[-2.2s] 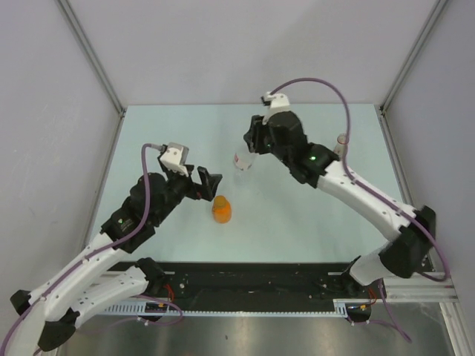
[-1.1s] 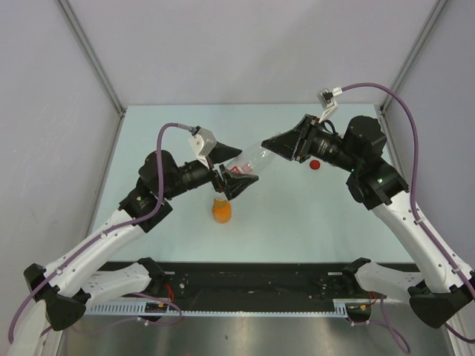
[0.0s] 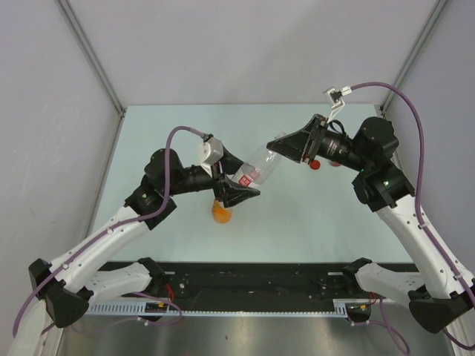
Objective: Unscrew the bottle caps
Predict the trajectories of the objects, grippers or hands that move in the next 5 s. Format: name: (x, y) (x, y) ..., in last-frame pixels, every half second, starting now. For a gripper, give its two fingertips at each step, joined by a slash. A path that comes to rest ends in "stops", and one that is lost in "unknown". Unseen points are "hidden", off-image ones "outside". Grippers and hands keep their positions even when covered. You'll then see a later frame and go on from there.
clear plastic bottle with red label: (252, 171) (251, 179) (249, 182) (250, 184) (252, 180) (252, 175) (251, 164) (253, 159) (252, 157) (252, 160) (253, 162)
white bottle cap: (281, 138) (274, 141) (272, 144) (276, 150) (281, 150) (277, 146) (274, 134) (274, 131) (271, 129) (272, 130) hidden
robot's left gripper: (255, 170)/(261, 192) (259, 173)/(263, 201) (259, 182)/(261, 199) (257, 174)/(261, 202) (258, 173)/(262, 199) (258, 181)/(260, 196) (252, 166)/(259, 179) (245, 163)/(257, 173) stops
robot's right gripper: (268, 144)/(271, 142) (262, 148)/(265, 146) (260, 152)/(263, 147) (262, 157)/(266, 152) (267, 156)/(271, 150) (264, 160)/(271, 148) (276, 146)/(289, 139) (283, 136)/(293, 138) (274, 135)/(291, 139) (268, 131)/(281, 133) (268, 128)/(280, 130)

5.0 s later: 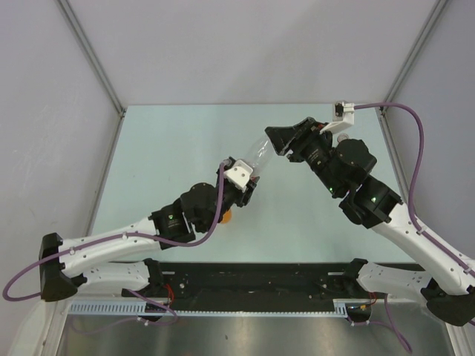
clear plastic bottle with red label: (253, 162) (253, 163) (248, 167) (246, 183) (246, 211) (245, 226) (245, 228) (245, 224) (246, 215) (246, 192) (245, 165)
white bottle cap: hidden hidden hidden (269, 149) (277, 180) (283, 206) (283, 212) (282, 204) (280, 192) (273, 162) (264, 128)
robot's left gripper: (245, 166)/(259, 177) (245, 167)/(258, 177) (243, 170)/(255, 182) (252, 182)/(258, 197) (260, 220)/(253, 237) (258, 236)/(243, 249) (255, 240)/(240, 251) (256, 228)/(244, 242) (258, 220)/(248, 235) (261, 199)/(255, 216) (246, 156)/(253, 170)
robot's right gripper: (268, 128)/(280, 130) (269, 128)/(277, 129) (264, 130)/(270, 129) (265, 142)/(269, 136) (273, 188)/(270, 174) (279, 212)/(273, 197) (279, 220)/(272, 204) (280, 210)/(275, 195) (278, 207)/(271, 186) (271, 219)/(260, 186) (269, 165)/(282, 145)

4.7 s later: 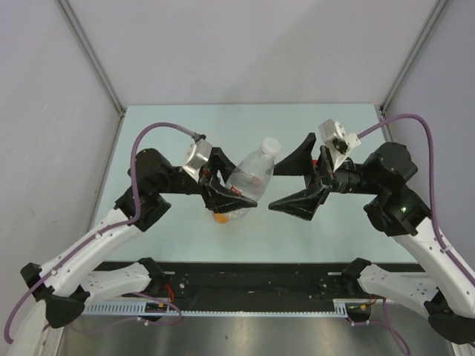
clear plastic bottle with red label: (246, 182) (245, 152) (243, 153) (248, 158) (250, 162) (248, 165) (244, 179) (245, 211) (245, 222) (247, 220) (247, 217)
white bottle cap: (271, 146) (258, 115) (255, 122) (263, 128) hidden hidden (269, 144) (276, 179) (282, 197) (285, 195) (288, 193)
robot's left gripper: (259, 184)/(257, 202) (246, 158)/(257, 169) (236, 161)/(250, 169) (240, 164)/(254, 173) (243, 167)/(257, 176) (243, 169)/(257, 179) (250, 181)/(257, 196) (258, 214)/(253, 231) (257, 229)/(247, 244) (257, 224)/(247, 238) (257, 226)/(245, 237)
robot's right gripper: (269, 203)/(266, 171) (270, 150)/(286, 137) (266, 131)/(286, 130) (261, 127)/(280, 127) (259, 128)/(271, 128) (261, 130)/(269, 129) (262, 145)/(267, 137) (266, 186)/(264, 172) (274, 206)/(270, 191) (281, 202)/(276, 188) (285, 201)/(279, 187)

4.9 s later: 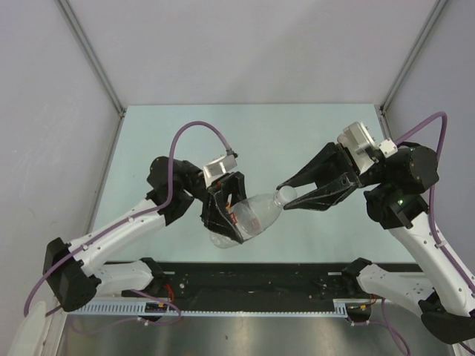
clear plastic bottle with red label: (246, 220) (247, 196) (225, 169) (203, 147) (192, 150) (192, 152) (193, 152) (194, 152) (195, 153) (195, 154) (211, 162)
white bottle cap: (287, 194) (299, 179) hidden hidden hidden hidden hidden hidden hidden hidden (289, 164)
robot's left gripper: (256, 227)/(243, 239) (258, 198)/(253, 215) (240, 169)/(247, 182) (200, 152)/(214, 158) (193, 153)/(207, 158) (193, 156)/(207, 160) (194, 157)/(208, 162) (195, 158)/(209, 162) (195, 159)/(209, 163) (195, 159)/(209, 163) (203, 161)/(217, 167)
robot's right gripper: (284, 203)/(279, 188) (292, 184)/(290, 169) (299, 125)/(308, 122) (297, 157)/(306, 157) (291, 160)/(299, 162) (291, 169)/(298, 170) (289, 166)/(296, 168) (288, 166)/(295, 167) (287, 166)/(296, 168) (286, 167)/(298, 169) (277, 147)/(292, 149)

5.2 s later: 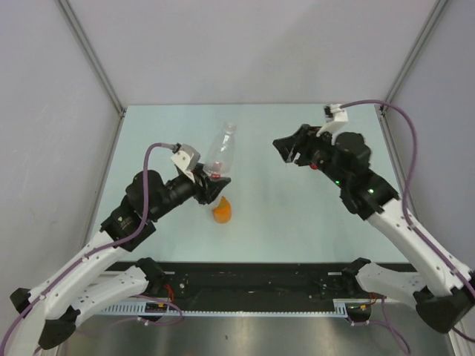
clear plastic bottle with red label: (218, 165) (244, 194) (245, 194) (245, 193) (271, 161) (294, 145) (295, 136) stops
robot's left gripper: (219, 168)/(230, 178) (251, 197)/(253, 210) (253, 197)/(254, 211) (253, 194)/(255, 213) (231, 168)/(247, 190) (184, 153)/(212, 158) (182, 156)/(211, 160) (185, 158)/(214, 162) stops
robot's right gripper: (275, 141)/(289, 140) (278, 153)/(287, 144) (263, 169)/(270, 157) (260, 168)/(264, 163) (282, 143)/(289, 140) (303, 123)/(313, 125) (302, 111)/(311, 113) (301, 112)/(310, 114) (298, 115)/(307, 116) (296, 114)/(308, 116) (294, 117)/(311, 120)

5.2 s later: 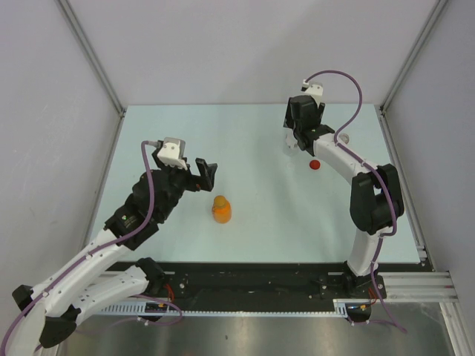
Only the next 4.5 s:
small orange bottle: (221, 210) (221, 210) (221, 210) (221, 210) (221, 210) (221, 210) (222, 209) (226, 204) (255, 165) (254, 168)
robot's left gripper: (187, 159)/(215, 164) (188, 160)/(216, 165) (188, 160)/(216, 166) (188, 161)/(215, 166) (182, 162)/(210, 166) (152, 181)/(179, 172) (155, 187)/(181, 178) (156, 186)/(183, 178) (208, 163)/(225, 176) (236, 161)/(242, 187)
robot's right gripper: (294, 117)/(311, 120) (292, 118)/(311, 121) (290, 117)/(309, 120) (288, 117)/(307, 119) (261, 144)/(281, 140) (219, 204)/(235, 193) (210, 207)/(226, 197) (218, 200)/(228, 194) (262, 146)/(273, 146) (269, 152)/(274, 152)

